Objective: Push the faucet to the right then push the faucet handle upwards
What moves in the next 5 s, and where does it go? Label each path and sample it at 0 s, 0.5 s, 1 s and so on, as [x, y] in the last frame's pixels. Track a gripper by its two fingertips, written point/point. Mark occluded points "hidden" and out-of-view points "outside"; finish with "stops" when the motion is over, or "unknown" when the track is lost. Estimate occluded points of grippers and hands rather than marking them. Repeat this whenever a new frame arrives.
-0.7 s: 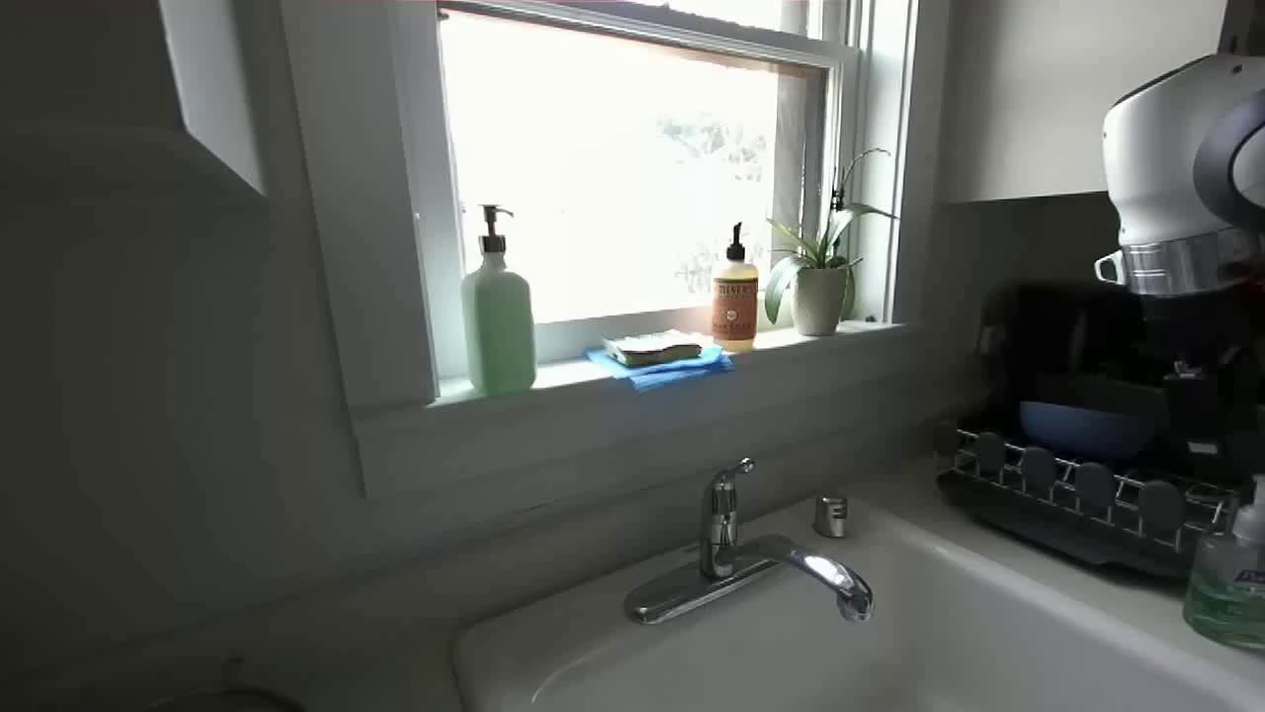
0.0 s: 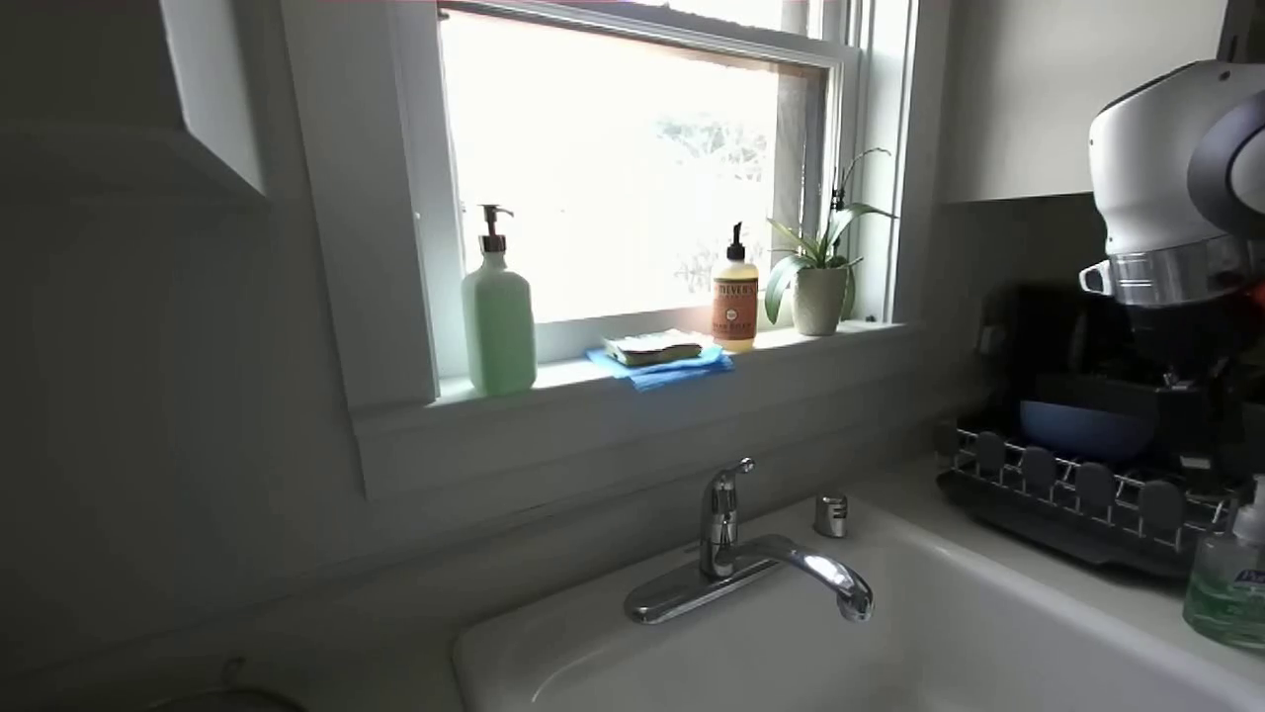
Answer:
chrome faucet spout: [803, 568] [803, 568] [803, 568] [803, 568] [803, 568] [810, 563] [830, 546] [841, 527] stops
gripper: [1230, 446]/[1208, 489] [1144, 531]/[1121, 567] [1017, 573]/[976, 595] [901, 565]/[851, 588] [860, 569]/[803, 598] [871, 555]/[814, 593] [908, 527]/[860, 573] [927, 498]/[885, 541] [934, 490]/[891, 531] [905, 463]/[855, 501] [845, 459]/[789, 490]

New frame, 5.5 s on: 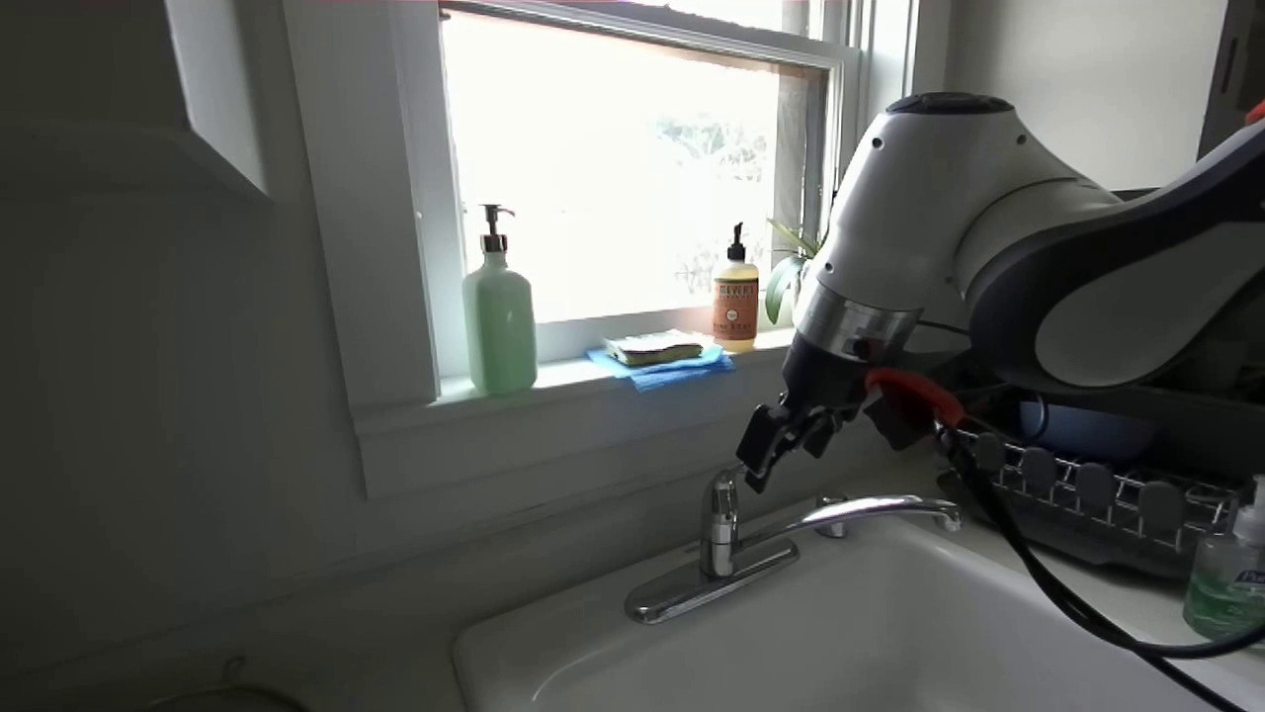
gripper: [810, 454]/[755, 485] [806, 455]/[751, 486] [778, 465]/[739, 486] [754, 467]/[741, 475] [752, 461]/[739, 468] [745, 448]/[734, 456] [748, 443]/[729, 455] [784, 448]/[739, 479] [814, 435]/[765, 473] [881, 406]/[835, 444] [937, 395]/[909, 437]

